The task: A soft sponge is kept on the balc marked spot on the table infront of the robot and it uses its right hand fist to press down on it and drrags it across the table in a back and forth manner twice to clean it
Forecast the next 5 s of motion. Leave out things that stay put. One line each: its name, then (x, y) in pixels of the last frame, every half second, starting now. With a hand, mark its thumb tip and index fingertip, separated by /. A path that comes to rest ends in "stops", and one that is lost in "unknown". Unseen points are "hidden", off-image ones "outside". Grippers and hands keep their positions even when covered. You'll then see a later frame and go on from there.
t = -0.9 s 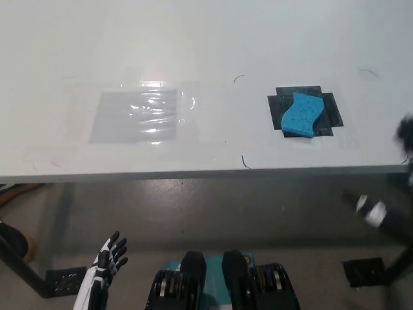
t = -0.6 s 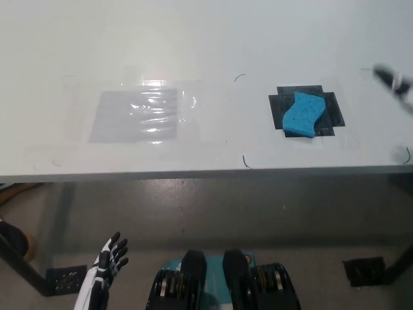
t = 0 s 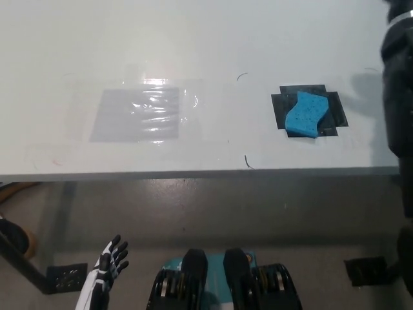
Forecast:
blue sponge: (304, 114) (304, 114) (307, 119) (298, 122) (248, 130) (188, 148) (288, 135) hidden (412, 137) (361, 131) (300, 124)
left robot hand: (106, 254)/(119, 236) (112, 255)/(123, 234) (119, 257)/(128, 233) (118, 257)/(128, 232) (120, 257)/(129, 233) (121, 258)/(130, 233) stops
right robot hand: outside (281, 66)/(318, 53) (285, 103)/(297, 92) (274, 110)/(298, 106) (215, 117)/(246, 112) (150, 142)/(172, 135) (257, 126)/(277, 117) outside (409, 115)/(412, 116) (335, 106)/(350, 109) (274, 106)/(294, 94)

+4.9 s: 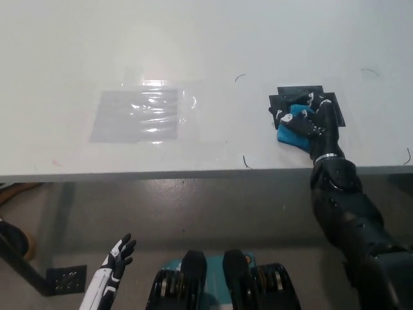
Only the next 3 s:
blue sponge: (297, 127) (310, 113) (316, 108) stops
left robot hand: (120, 260)/(129, 234) (120, 261)/(129, 236) (120, 263)/(129, 237) (121, 260)/(130, 235) (122, 254)/(131, 230) (122, 247)/(133, 225) (121, 242)/(132, 220)
right robot hand: (270, 108)/(286, 101) (289, 95)/(327, 66) (309, 90)/(362, 46) (319, 153)/(375, 97) (310, 231)/(357, 170) (297, 279)/(332, 218) (297, 276)/(332, 214)

